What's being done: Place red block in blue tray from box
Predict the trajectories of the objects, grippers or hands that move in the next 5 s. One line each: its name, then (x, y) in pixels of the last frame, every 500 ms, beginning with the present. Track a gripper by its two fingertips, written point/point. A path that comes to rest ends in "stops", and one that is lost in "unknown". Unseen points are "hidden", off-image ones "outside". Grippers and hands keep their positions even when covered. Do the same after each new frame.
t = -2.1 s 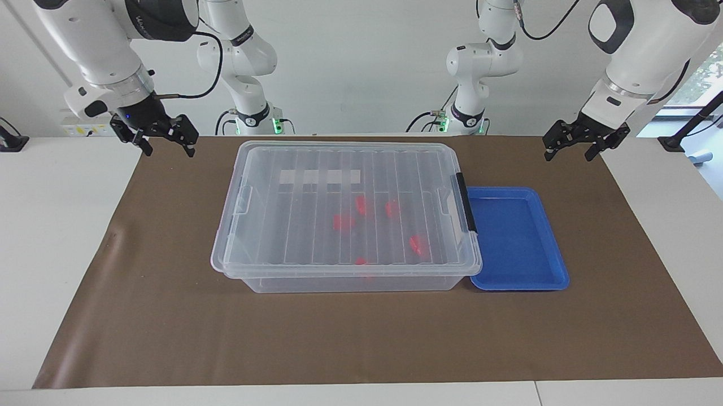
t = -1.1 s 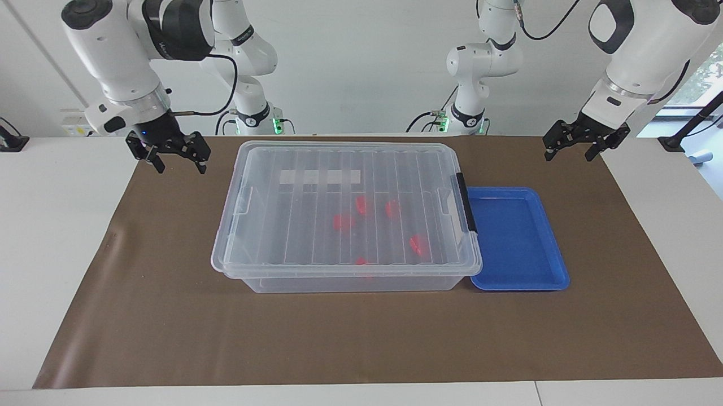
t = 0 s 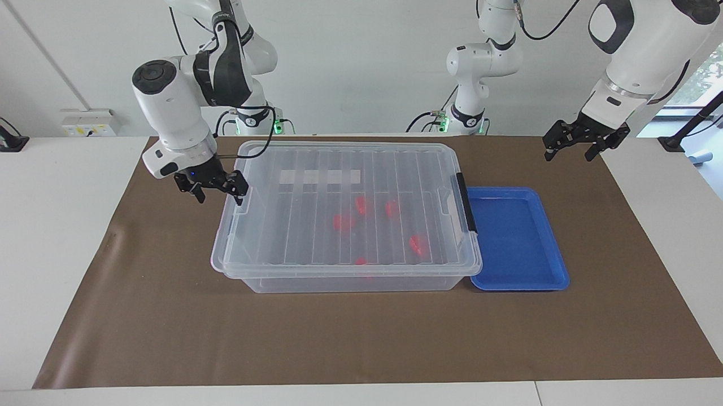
clear plastic box lid: (347, 203) (346, 203) (340, 203) (317, 203) (299, 203) (281, 202) (270, 202) stops
robot's left gripper: (552, 157)/(589, 156) (552, 157)/(589, 156) (552, 157)/(589, 156) (552, 157)/(589, 156) (551, 157)/(589, 156) (530, 158)/(568, 159) (461, 173)/(498, 172) (426, 197)/(458, 192) (408, 217)/(438, 210) (402, 234)/(429, 227) (403, 243)/(426, 236)
robot's right gripper: (205, 202)/(239, 204) (205, 204)/(239, 207) (186, 206)/(221, 207) (162, 206)/(197, 205) (144, 205)/(180, 203) (130, 204)/(166, 201) (119, 202)/(156, 199) (121, 198)/(159, 194) (133, 160)/(175, 157) (142, 154)/(184, 152) (143, 161)/(185, 159)

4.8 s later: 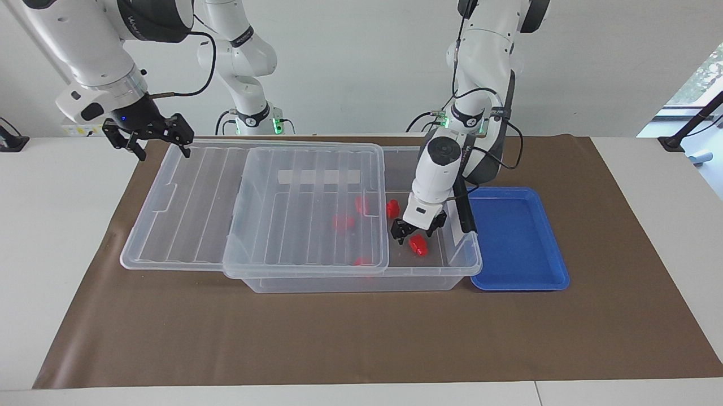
clear plastic box lid: (268, 202) (268, 202) (268, 202) (268, 202) (268, 202) (268, 202) (268, 202) (276, 203) (296, 203) (314, 203) (325, 203)
red block: (417, 245) (421, 244) (428, 231) (446, 197) (489, 200) (509, 211) (512, 229) (510, 239) stops
robot's left gripper: (401, 242)/(427, 235) (412, 245)/(426, 241) (420, 233)/(431, 230) (436, 198)/(448, 195) (479, 196)/(491, 194) (505, 215)/(517, 215) (505, 235)/(516, 235) (499, 238)/(521, 238) (509, 218)/(541, 217) (529, 191)/(566, 190) (561, 163)/(599, 160)
robot's right gripper: (145, 157)/(186, 154) (144, 162)/(185, 159) (142, 162)/(184, 159) (143, 163)/(185, 160) (132, 171)/(144, 170) (133, 191)/(133, 191) (137, 199)/(137, 199) (151, 202)/(151, 202) (173, 204)/(173, 204) (194, 205)/(194, 205) (209, 205)/(209, 205)

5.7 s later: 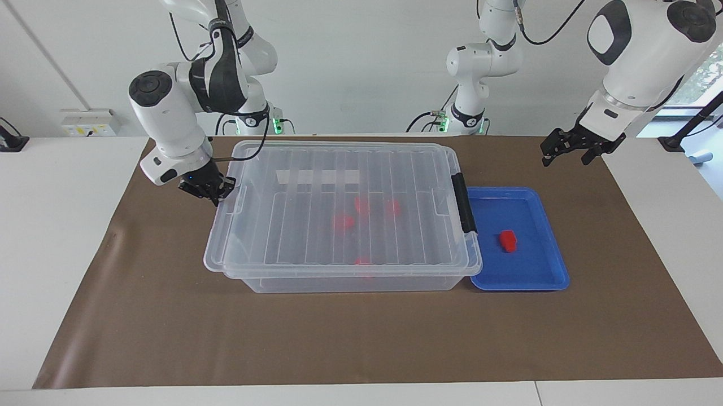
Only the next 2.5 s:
robot's right gripper: (219, 204)/(219, 204) (224, 204)/(224, 204) (213, 193)/(215, 193) (169, 151)/(201, 153) (131, 150)/(170, 152) (132, 155)/(173, 157)

